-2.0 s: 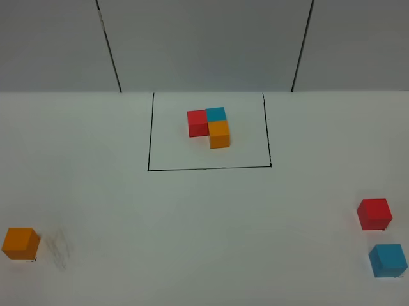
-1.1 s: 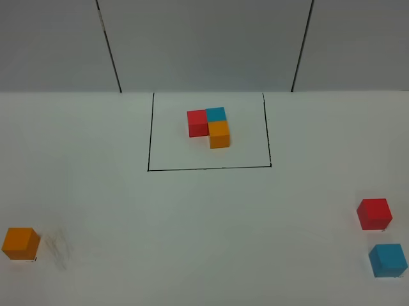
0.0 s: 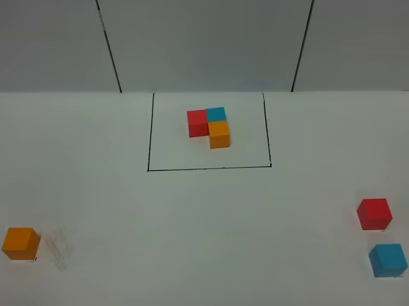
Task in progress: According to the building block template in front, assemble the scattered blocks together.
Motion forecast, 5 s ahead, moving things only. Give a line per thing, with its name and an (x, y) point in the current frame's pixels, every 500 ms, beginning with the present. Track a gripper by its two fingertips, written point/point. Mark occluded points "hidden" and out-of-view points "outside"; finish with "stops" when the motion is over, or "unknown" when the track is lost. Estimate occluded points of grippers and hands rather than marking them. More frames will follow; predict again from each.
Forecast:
left gripper: outside outside outside outside outside (11, 231)/(24, 217) (15, 236)/(28, 221) (21, 243)/(34, 227) (28, 250)/(40, 233) (30, 251)/(43, 234) (28, 247)/(40, 232)

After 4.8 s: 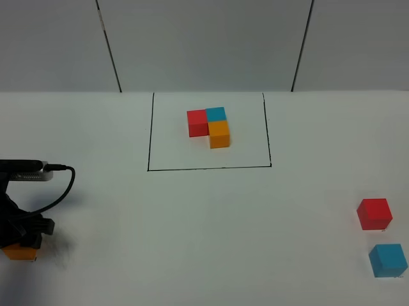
orange cube: (21, 244) (19, 244) (15, 245) (26, 238) (102, 200) (153, 198) (178, 210) (201, 223) (228, 226) (236, 222) (235, 230)
left gripper: (30, 247)/(42, 231) (23, 247)/(35, 232) (20, 248)/(32, 233) (33, 241)/(43, 226) (104, 213)/(109, 192) (142, 226)/(154, 205) (173, 240)/(181, 217) (205, 250)/(206, 224) (228, 254)/(227, 228) (236, 250)/(236, 225) (236, 258)/(235, 232)

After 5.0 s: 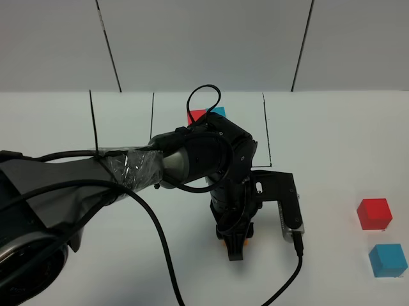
left gripper: (236, 258)/(235, 232) (237, 260)/(235, 234) (237, 261)/(236, 235) (237, 261)/(236, 235) (237, 261)/(236, 235) (238, 261)/(236, 235) (236, 256)/(235, 231) (235, 250)/(234, 227) (234, 232)/(230, 211) (233, 194)/(221, 177) outside

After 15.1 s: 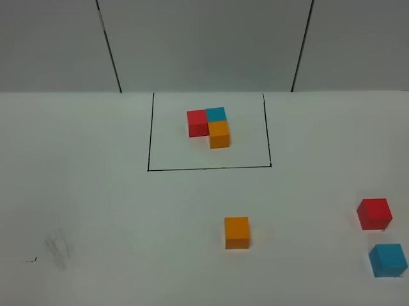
right gripper: outside outside outside (390, 240)/(389, 224) (394, 241)/(391, 222) (388, 238)/(385, 217) (388, 238)/(385, 217) (389, 244)/(386, 222) (380, 251)/(378, 229) (373, 254)/(370, 231) (368, 255)/(366, 232)

